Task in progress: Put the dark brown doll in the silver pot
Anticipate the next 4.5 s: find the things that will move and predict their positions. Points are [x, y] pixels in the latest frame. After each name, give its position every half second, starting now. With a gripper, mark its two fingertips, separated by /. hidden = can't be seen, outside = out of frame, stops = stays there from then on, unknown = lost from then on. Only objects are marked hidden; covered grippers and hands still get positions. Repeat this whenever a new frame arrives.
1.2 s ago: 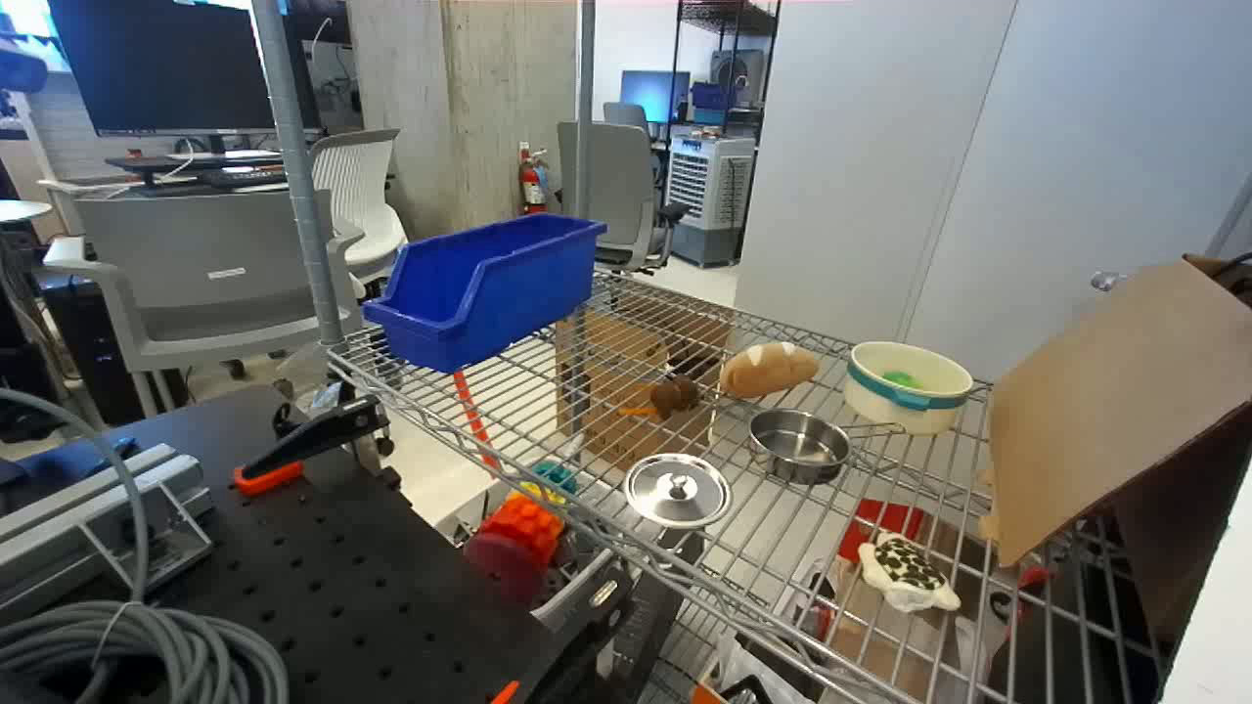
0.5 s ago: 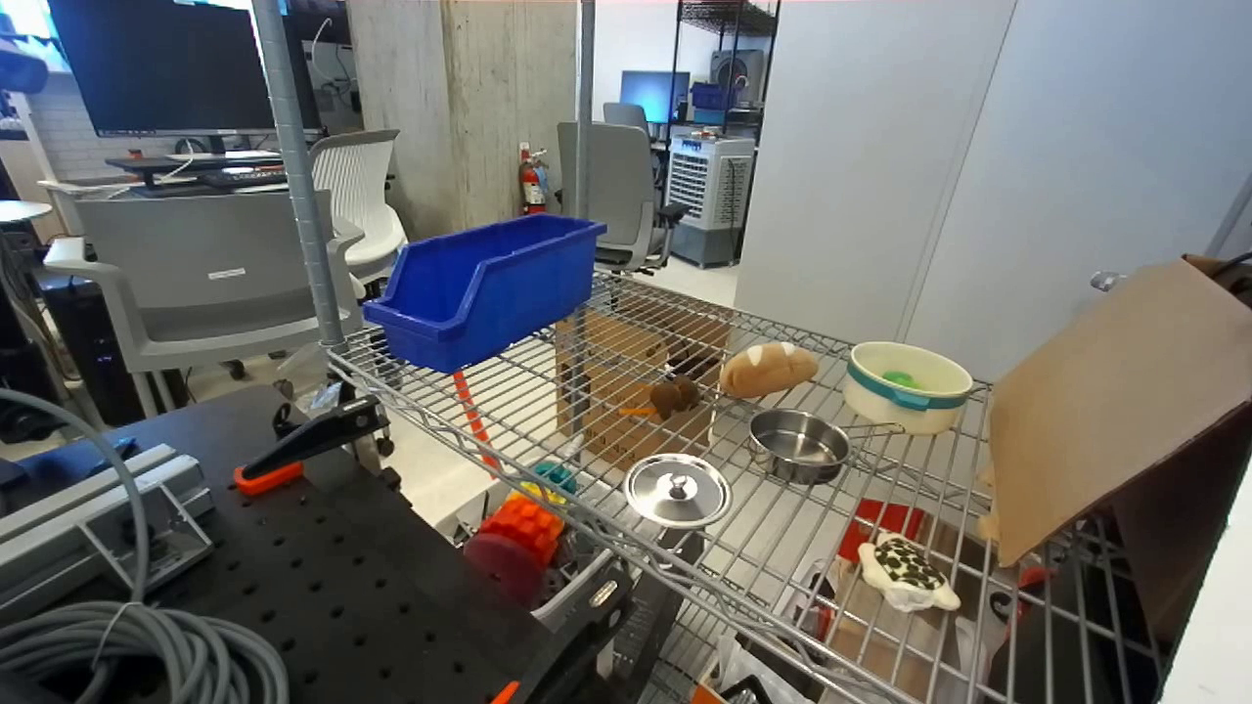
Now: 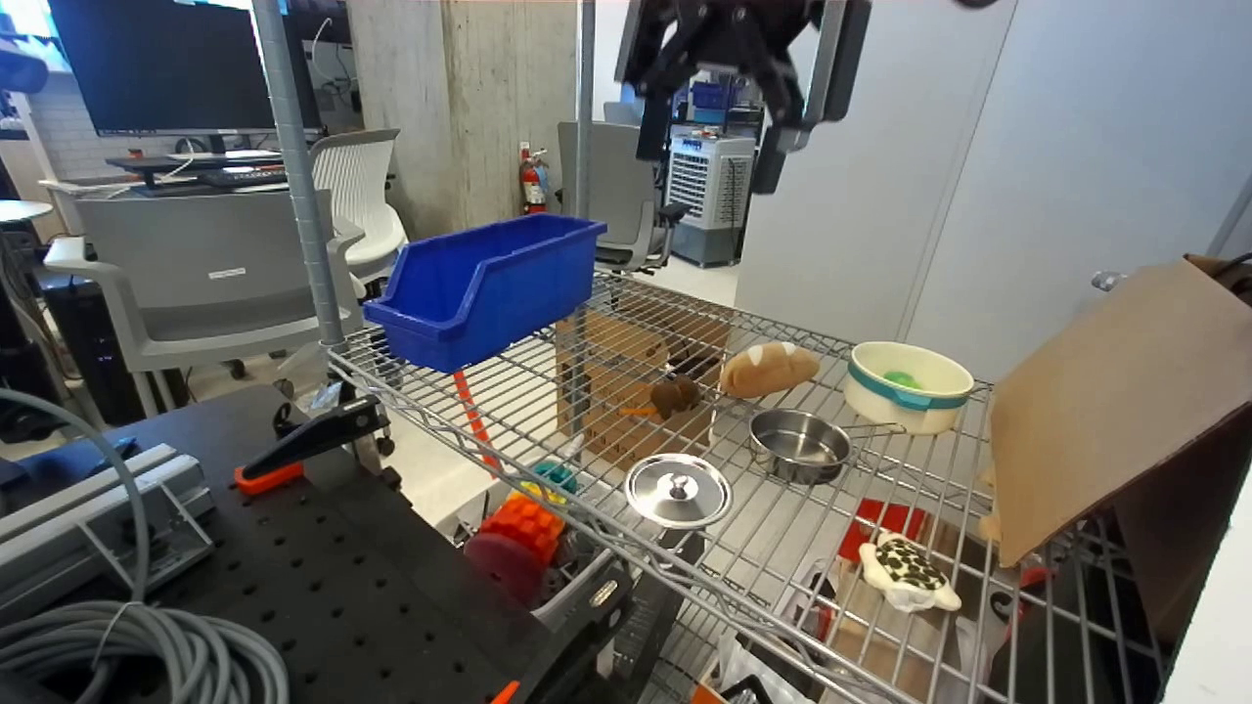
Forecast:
dark brown plush doll: [671, 399] [671, 399] [671, 399] [671, 399] [671, 399] [679, 394] [718, 396] [764, 400] [793, 415] [796, 442]
gripper: [761, 193]/[654, 164] [747, 309]/[673, 277] [735, 366]/[669, 332] [701, 389]/[642, 357] [673, 407]/[645, 392] [672, 403]/[666, 400] [701, 377]/[694, 375] [779, 378]/[772, 375] [791, 422]/[784, 419] [795, 446]/[753, 424]

